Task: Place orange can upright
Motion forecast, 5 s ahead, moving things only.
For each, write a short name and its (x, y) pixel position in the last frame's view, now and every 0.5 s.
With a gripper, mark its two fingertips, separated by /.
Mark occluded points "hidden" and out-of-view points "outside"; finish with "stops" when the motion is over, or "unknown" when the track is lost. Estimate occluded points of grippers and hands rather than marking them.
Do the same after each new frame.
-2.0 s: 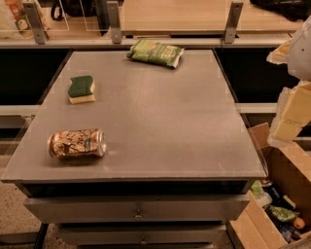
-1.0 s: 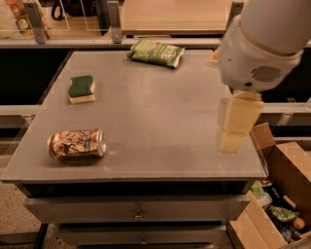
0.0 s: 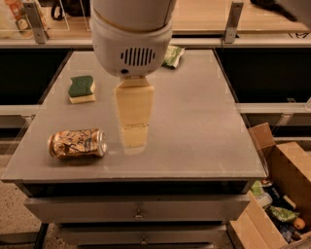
orange can: (77, 144) (77, 144) (77, 144) (77, 144) (77, 144) (77, 144) (77, 144) (78, 143) (78, 141) (78, 131) (79, 122)
robot gripper: (134, 152)/(124, 58) (118, 141)/(115, 57) (102, 137)/(104, 61) (89, 147)/(95, 72) (76, 157)/(85, 83) (67, 166)/(77, 94) (58, 173)/(69, 100) (61, 173)/(70, 111) (67, 164)/(71, 129) (64, 152)/(69, 118) (66, 142)/(70, 108)

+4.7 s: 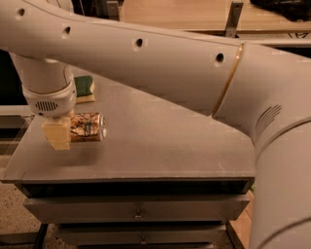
orange can: (77, 128) (80, 118) (86, 115) (101, 114) (128, 117) (128, 112) (126, 106) (124, 102) (123, 104) (122, 115) (121, 118)
robot gripper: (64, 148)/(68, 114) (68, 139)/(71, 105) (74, 134)/(77, 101) (88, 132)/(91, 100) (112, 133)/(116, 101) (110, 125)/(114, 93) (108, 117)/(112, 85) (106, 113)/(111, 80) (106, 115)/(111, 82) (105, 122)/(110, 92) (103, 124)/(109, 96)

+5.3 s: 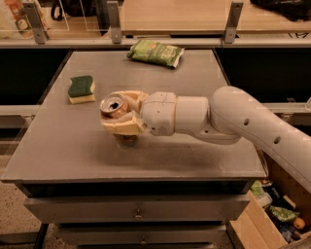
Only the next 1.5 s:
robot gripper: (102, 124)/(108, 95) (99, 124)/(106, 96) (98, 133)/(110, 90) (98, 146)/(118, 82)

